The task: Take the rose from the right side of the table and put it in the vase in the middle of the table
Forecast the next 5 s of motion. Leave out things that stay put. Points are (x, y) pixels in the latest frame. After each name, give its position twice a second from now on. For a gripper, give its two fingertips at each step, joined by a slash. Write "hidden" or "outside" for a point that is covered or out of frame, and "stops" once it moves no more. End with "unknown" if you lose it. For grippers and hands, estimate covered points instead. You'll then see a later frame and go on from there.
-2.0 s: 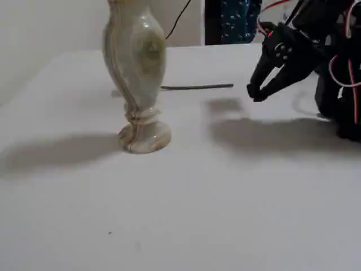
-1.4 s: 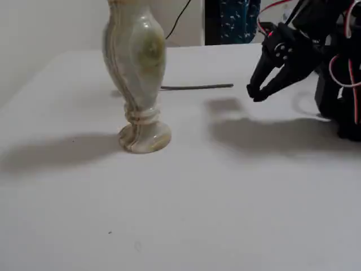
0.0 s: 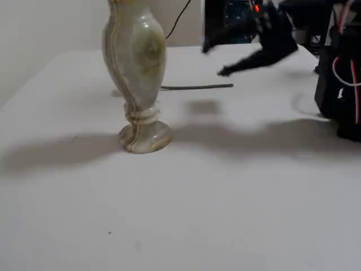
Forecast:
long-stemmed rose: (175, 86) (175, 86) (175, 86) (175, 86) (176, 86) (175, 81) (167, 32) hidden hidden hidden hidden
black robot gripper: (204, 51)/(219, 74) (168, 49)/(183, 72) (147, 67)/(164, 80) (143, 84)/(158, 88) (147, 88)/(156, 90) (151, 84)/(155, 86) outside outside outside outside outside

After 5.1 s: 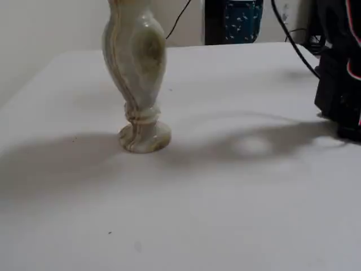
black robot gripper: outside outside outside outside outside outside outside outside outside (254, 88)/(258, 94) (250, 100)/(256, 106)

